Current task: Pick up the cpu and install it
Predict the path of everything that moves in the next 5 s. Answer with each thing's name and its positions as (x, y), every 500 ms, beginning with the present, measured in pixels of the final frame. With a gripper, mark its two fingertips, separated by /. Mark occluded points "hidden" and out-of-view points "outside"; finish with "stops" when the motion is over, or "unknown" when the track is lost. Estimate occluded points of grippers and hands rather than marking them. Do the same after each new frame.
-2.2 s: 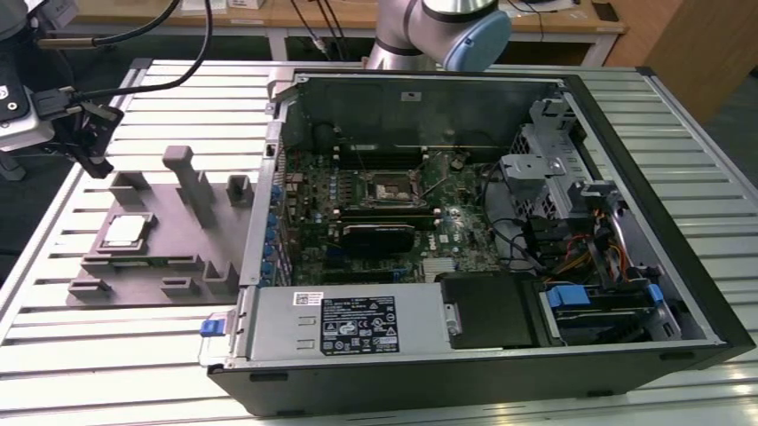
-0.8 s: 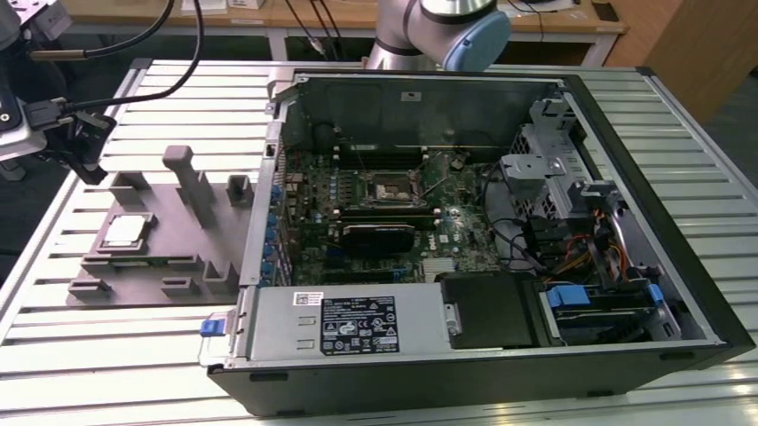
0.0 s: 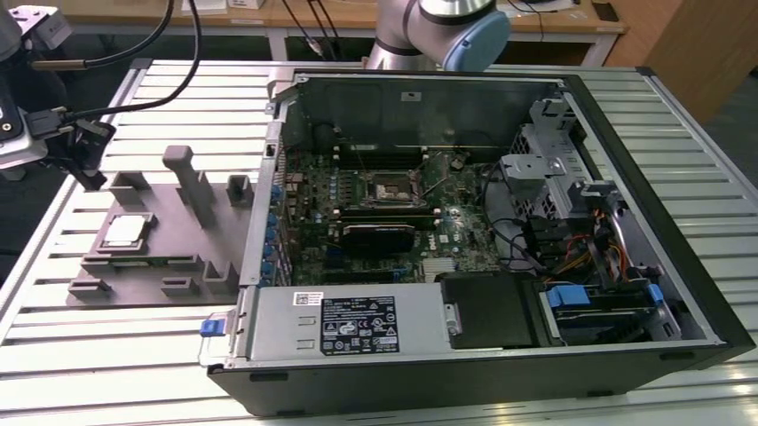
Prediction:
gripper: (99, 184)/(99, 184) (99, 186)/(98, 186) (98, 188)/(98, 188) (97, 190)/(97, 190) (97, 193)/(96, 192) (97, 195)/(96, 195) (96, 197)/(96, 197) (96, 199)/(96, 199) (96, 201)/(96, 201) stops

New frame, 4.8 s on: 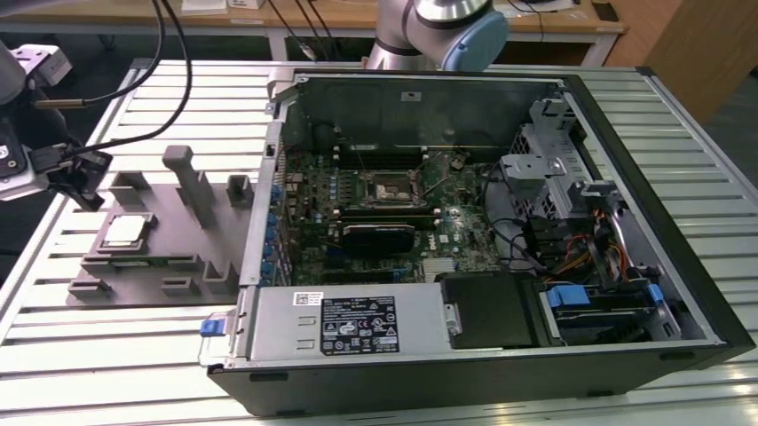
gripper: (97, 205)/(97, 205) (100, 208)/(99, 208) (106, 210)/(106, 210) (114, 212)/(114, 212) (120, 216)/(120, 216) (123, 219)/(122, 219) (125, 221)/(124, 221) (126, 223)/(126, 223) stops

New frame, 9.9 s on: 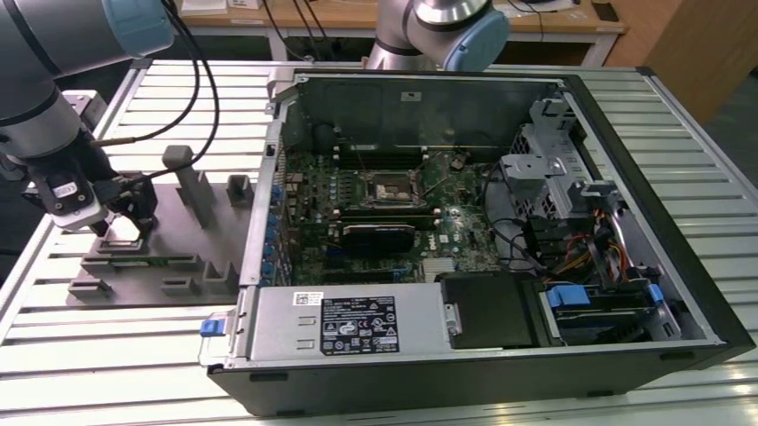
silver cpu chip: (126, 230) (126, 230) (126, 230) (126, 230) (123, 226) (120, 222) (116, 218) (112, 213) (109, 208) (105, 203) (101, 198)
gripper: (148, 230)/(108, 231) (148, 230)/(108, 231) (145, 230)/(112, 231) (145, 230)/(113, 231) (143, 227)/(110, 228) (140, 223)/(106, 224) (137, 219)/(103, 220) (134, 215)/(99, 215) (131, 211)/(96, 211) (128, 206)/(92, 207) (124, 201)/(88, 202)

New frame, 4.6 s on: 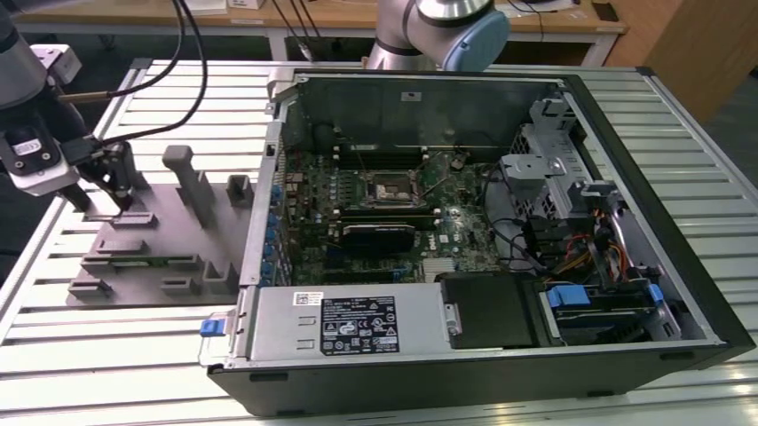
silver cpu chip: (104, 202) (100, 197) (96, 192) (92, 188) (88, 182) (84, 176) (79, 170) (75, 164) (70, 159) (65, 152) (59, 144)
gripper: (127, 205)/(92, 206) (124, 200)/(88, 201) (120, 195)/(84, 196) (116, 189)/(79, 190) (113, 184)/(75, 185) (109, 179)/(71, 180) (106, 173)/(67, 174) (102, 167)/(63, 168) (98, 160)/(58, 162) (93, 153)/(53, 155) (88, 146)/(47, 148)

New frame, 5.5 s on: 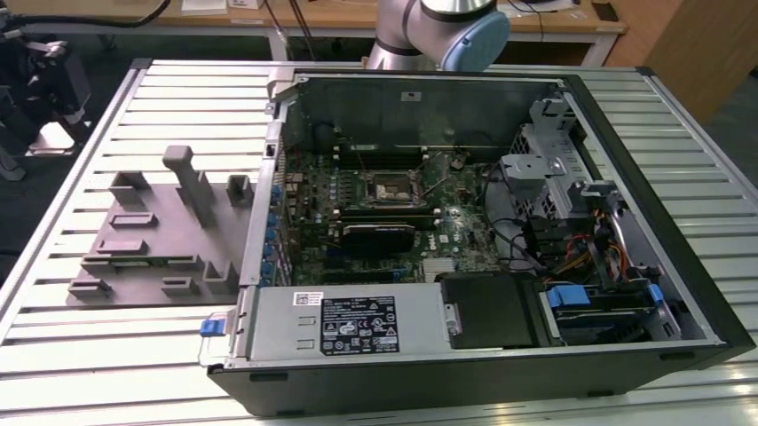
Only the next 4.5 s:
silver cpu chip: (53, 136) (47, 127) (41, 118) (36, 111) (35, 107) (34, 103) (33, 99) (32, 95) (39, 95) (45, 95)
gripper: (83, 138)/(41, 140) (77, 129)/(34, 131) (72, 120)/(28, 122) (66, 111)/(21, 113) (60, 100)/(14, 103) (57, 97)/(11, 99) (58, 96)/(12, 99) (63, 96)/(17, 99) (69, 96)/(23, 99) (75, 96)/(30, 99)

